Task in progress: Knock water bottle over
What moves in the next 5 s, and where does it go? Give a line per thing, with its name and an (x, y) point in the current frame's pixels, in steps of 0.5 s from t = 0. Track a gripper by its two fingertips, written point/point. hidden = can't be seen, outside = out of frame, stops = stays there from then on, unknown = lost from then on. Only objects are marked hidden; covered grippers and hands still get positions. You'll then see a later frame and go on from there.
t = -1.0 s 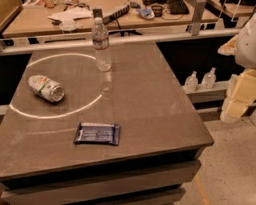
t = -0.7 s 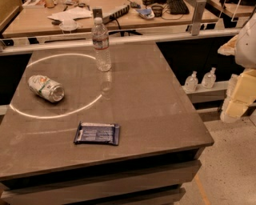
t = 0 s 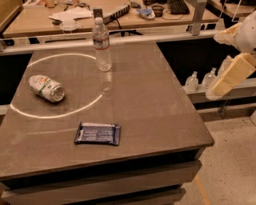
clear plastic water bottle: (102, 45) (102, 45) (102, 45) (102, 45) (102, 45) (102, 45) (102, 45) (102, 44) (102, 43) (105, 41) (114, 38)
robot gripper: (210, 97)/(215, 37) (178, 69)/(195, 23) (160, 64)/(182, 22) (147, 63)/(174, 22) (132, 56)/(164, 20) (116, 56)/(144, 25) (105, 56)/(131, 28) (99, 56)/(118, 32) (94, 51)/(104, 37) (100, 49)/(107, 36) (111, 48)/(114, 32)

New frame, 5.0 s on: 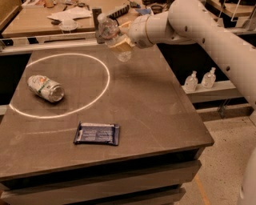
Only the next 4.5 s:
clear plastic water bottle: (114, 38) (117, 44) (119, 51) (120, 61) (120, 80) (119, 83) (119, 87) (118, 88) (115, 86) (113, 86)
robot gripper: (111, 48)/(114, 32) (115, 55)/(115, 38) (119, 62)/(116, 44) (123, 71)/(115, 55) (126, 88)/(112, 74) (129, 92)/(107, 77) (133, 96)/(103, 79) (139, 96)/(100, 73) (147, 86)/(98, 49) (151, 81)/(112, 31)

